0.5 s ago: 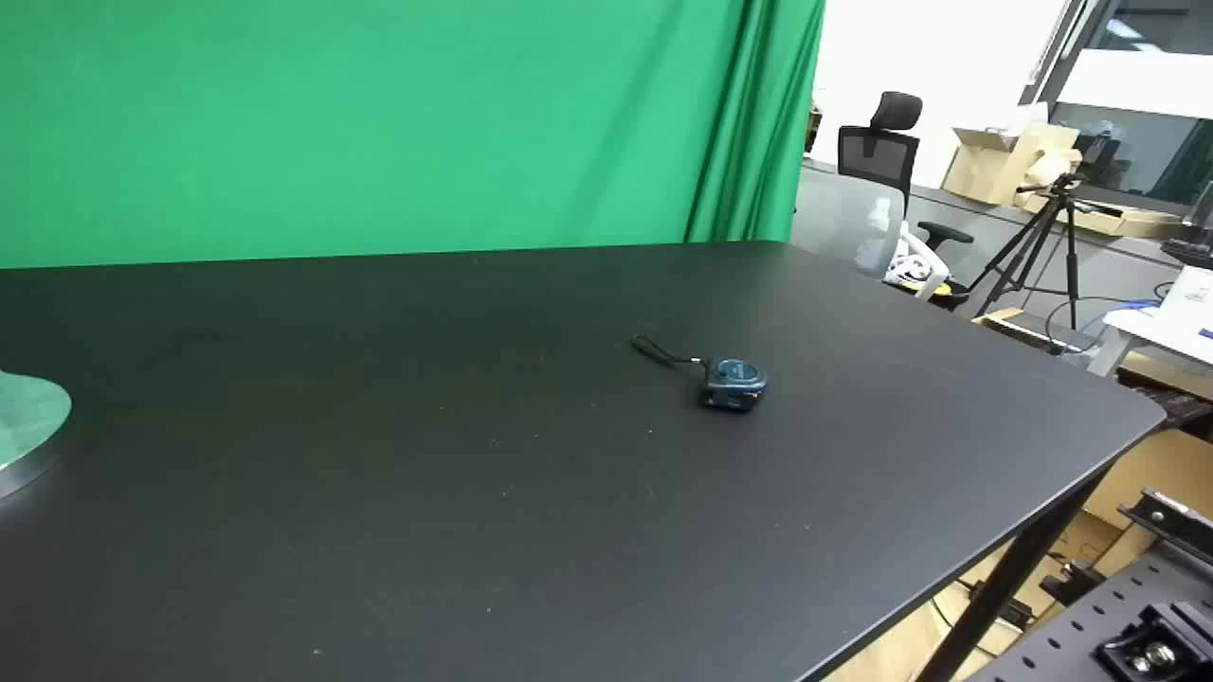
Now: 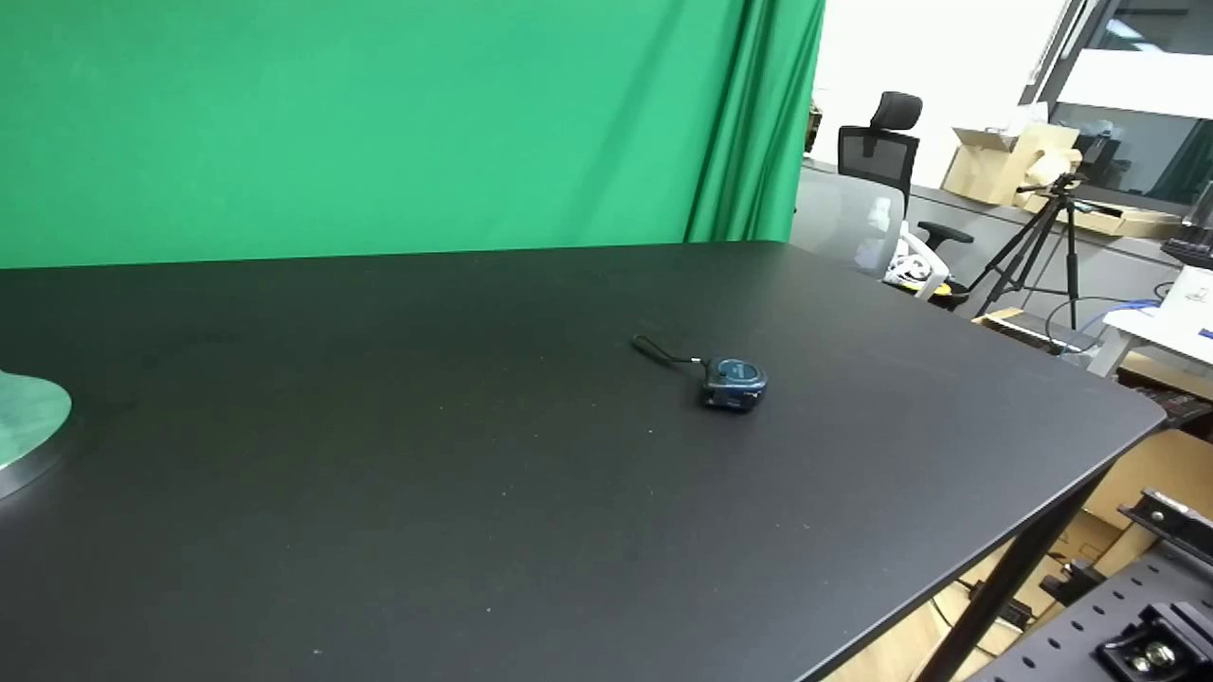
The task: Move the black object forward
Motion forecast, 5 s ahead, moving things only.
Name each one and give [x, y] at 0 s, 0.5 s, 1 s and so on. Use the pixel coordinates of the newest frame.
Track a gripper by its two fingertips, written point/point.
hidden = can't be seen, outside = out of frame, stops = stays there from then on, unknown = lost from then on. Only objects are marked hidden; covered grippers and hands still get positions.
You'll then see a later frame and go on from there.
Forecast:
robot gripper: outside outside [692, 121]/[800, 125] [705, 224]/[805, 223] [724, 299]/[823, 297] [711, 296]/[809, 296] [711, 337]/[807, 339] [707, 374]/[802, 376] [688, 379]/[781, 388] [702, 384]/[777, 394] [698, 368]/[766, 375]

